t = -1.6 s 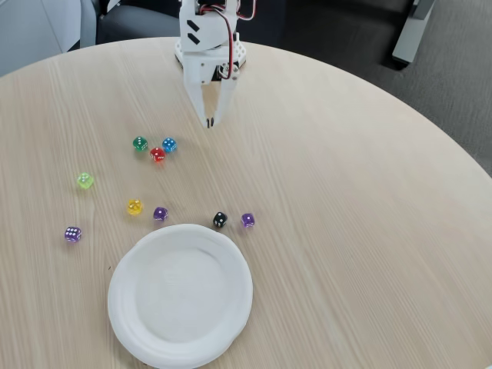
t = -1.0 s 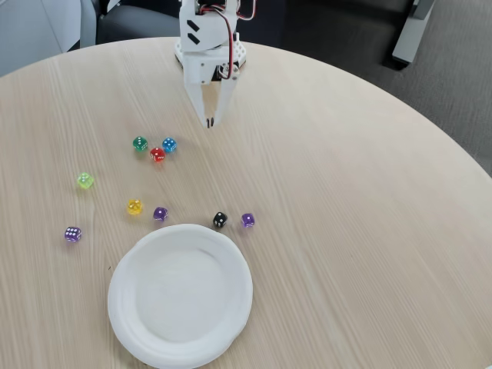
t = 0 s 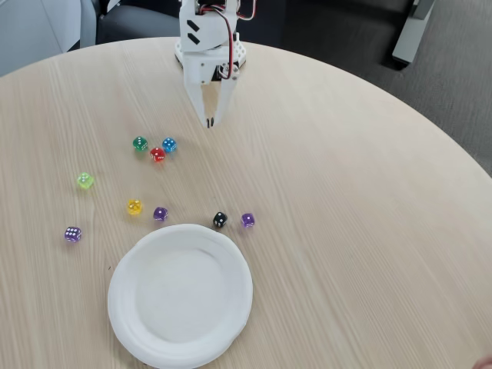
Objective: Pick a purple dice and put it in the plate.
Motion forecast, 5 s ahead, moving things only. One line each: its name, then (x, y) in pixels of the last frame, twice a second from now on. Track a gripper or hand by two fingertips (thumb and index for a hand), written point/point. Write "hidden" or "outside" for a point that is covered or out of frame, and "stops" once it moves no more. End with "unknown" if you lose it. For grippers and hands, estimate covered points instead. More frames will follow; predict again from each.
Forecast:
purple die: (161, 214) (161, 214) (161, 214) (161, 214) (161, 214) (161, 214) (161, 214) (161, 214) (160, 213) (155, 209) (149, 203)
human hand: outside outside outside outside outside (478, 361)/(449, 367) (458, 334)/(424, 340) (446, 334)/(409, 339) (439, 344)/(402, 344) (445, 352)/(404, 340) (451, 358)/(413, 338)
gripper: (211, 123)/(211, 123) (211, 123)/(211, 124) (212, 123)/(212, 123) (213, 139)/(213, 140) (217, 178)/(208, 182) (204, 168)/(183, 179) (156, 162)/(129, 173) (136, 198)/(106, 209) (143, 201)/(115, 212) (145, 202)/(122, 212) (145, 202)/(132, 207)

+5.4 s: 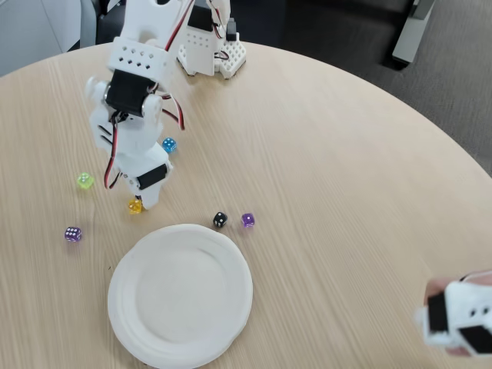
purple die: (142, 198) (115, 210) (137, 218) (159, 226) (178, 240) (183, 274) (184, 281) stops
yellow die: (135, 206) (118, 232) stops
human hand: (455, 351)/(428, 323) (483, 283)/(453, 277) (454, 299)/(423, 298) (425, 315)/(393, 319) (406, 329)/(373, 336) (423, 337)/(392, 338) outside outside outside outside outside
gripper: (145, 201)/(141, 203) (120, 217)/(115, 218) (149, 205)/(144, 206) (180, 219)/(176, 220) (178, 237)/(175, 240) (178, 241)/(171, 249) (182, 180)/(182, 180) (192, 86)/(192, 86) (196, 85)/(196, 85) (198, 114)/(198, 114) (197, 115)/(197, 115)

